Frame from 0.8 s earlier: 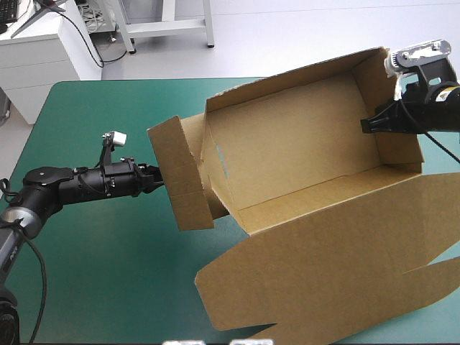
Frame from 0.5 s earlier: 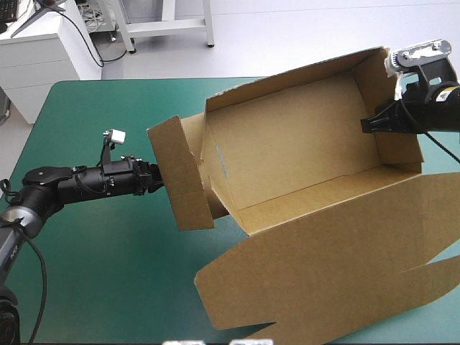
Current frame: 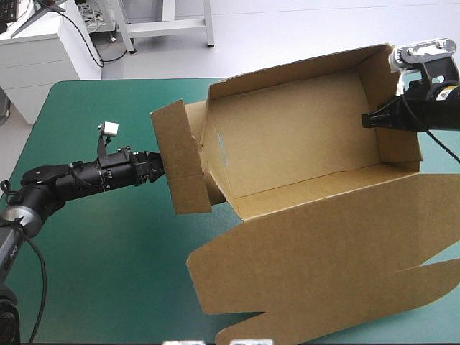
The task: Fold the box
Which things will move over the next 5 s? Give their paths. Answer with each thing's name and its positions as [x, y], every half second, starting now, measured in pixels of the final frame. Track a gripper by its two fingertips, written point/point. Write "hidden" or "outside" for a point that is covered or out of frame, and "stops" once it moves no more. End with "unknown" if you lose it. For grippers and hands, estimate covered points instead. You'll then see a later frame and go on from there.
brown cardboard box: [318, 193] [305, 184] [288, 172] [273, 171] [260, 163] [253, 165] [253, 188] [249, 226] [239, 240] [237, 246] [236, 247]
left gripper: [194, 156]/[195, 160] [197, 146]/[197, 150] [197, 139]/[197, 143] [205, 133]/[205, 138] [191, 115]/[187, 117] [184, 110]/[176, 110] [184, 127]/[177, 127] [183, 161]/[177, 160] [179, 176]/[171, 175] [186, 188]/[168, 183] [190, 191]/[166, 184]
right gripper: [378, 112]/[385, 111] [356, 107]/[363, 106] [337, 103]/[344, 101] [318, 99]/[325, 98] [315, 97]/[322, 97] [313, 101]/[320, 101] [309, 118]/[316, 117] [296, 148]/[303, 147] [284, 163]/[292, 162] [276, 173]/[288, 171] [264, 177]/[291, 169]

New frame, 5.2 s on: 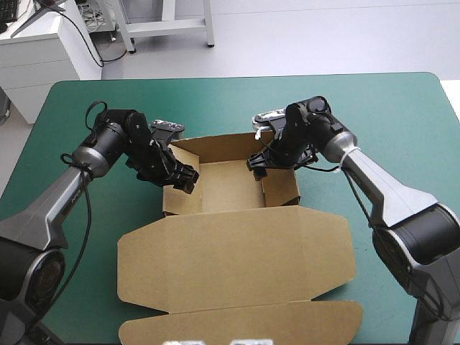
brown cardboard box: [236, 247] [236, 247] [236, 247] [236, 247] [236, 247] [264, 235] [316, 205] [374, 196] [392, 198] stops
left gripper: [190, 190]/[165, 183] [166, 173]/[143, 165] [135, 245]/[118, 228] [116, 294]/[104, 270] [118, 299]/[108, 274] [118, 299]/[109, 274] [118, 299]/[109, 274] [118, 298]/[109, 273] [119, 298]/[109, 272] [119, 298]/[109, 272] [123, 297]/[115, 272]
right gripper: [259, 177]/[294, 166] [270, 154]/[302, 145] [274, 156]/[304, 147] [276, 161]/[303, 153] [275, 170]/[293, 166] [289, 150]/[297, 148] [353, 118]/[360, 117] [440, 124]/[442, 125] [449, 131]/[459, 134] [447, 125]/[459, 129] [452, 114]/[459, 119]

